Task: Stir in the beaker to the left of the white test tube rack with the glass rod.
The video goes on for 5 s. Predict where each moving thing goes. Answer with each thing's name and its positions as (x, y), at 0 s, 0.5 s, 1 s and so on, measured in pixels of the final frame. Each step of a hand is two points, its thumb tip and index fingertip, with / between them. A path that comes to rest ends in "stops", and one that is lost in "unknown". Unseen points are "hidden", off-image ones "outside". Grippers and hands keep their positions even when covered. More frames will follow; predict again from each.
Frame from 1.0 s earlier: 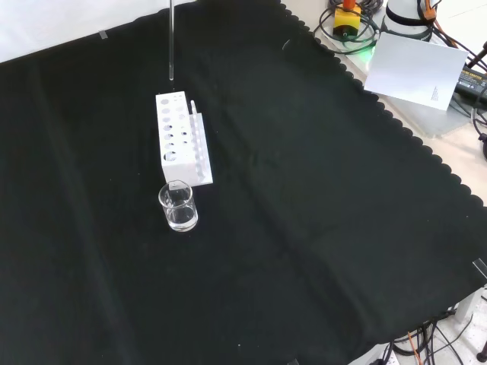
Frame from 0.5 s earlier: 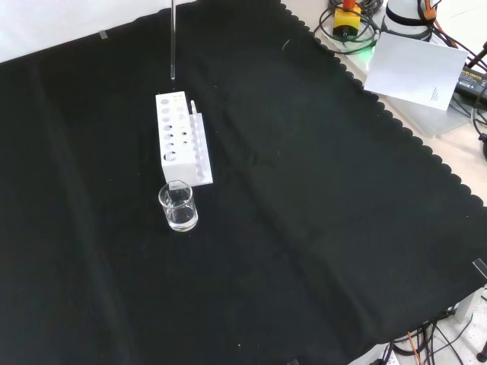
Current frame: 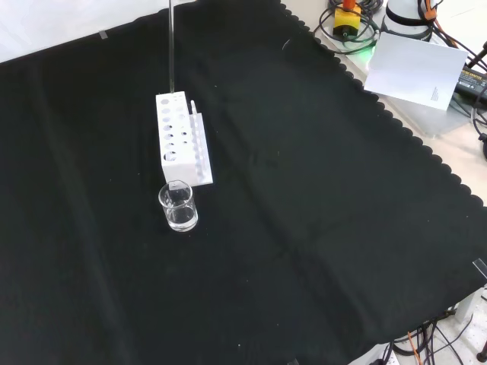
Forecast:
glass stirring rod: (171, 32) (171, 63) (172, 87) (174, 114) (167, 131) (161, 142) (161, 150) (161, 160) (166, 167) (172, 171) (179, 174)
five-fingered robot hand: outside (178, 17)/(165, 15) (179, 38)/(166, 37) (179, 65)/(167, 65) (171, 81)/(159, 84) (164, 94)/(151, 96) (163, 103)/(151, 107) (162, 115)/(151, 120) (166, 124)/(155, 128) (173, 128)/(163, 133) (180, 133)/(170, 138)

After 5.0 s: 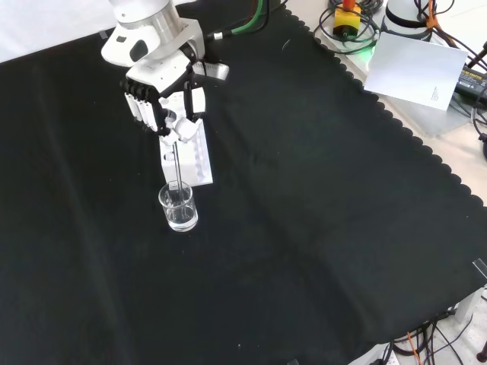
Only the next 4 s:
glass stirring rod: (179, 174) (178, 170) (177, 165) (185, 172) (176, 179) (173, 170) (178, 169) (173, 176) (169, 171)
five-fingered robot hand: (180, 133)/(170, 138) (180, 128)/(170, 133) (180, 123)/(170, 128) (188, 131)/(178, 136) (178, 138)/(168, 144) (175, 129)/(165, 133) (180, 128)/(170, 134) (175, 135)/(165, 140) (170, 129)/(161, 134)

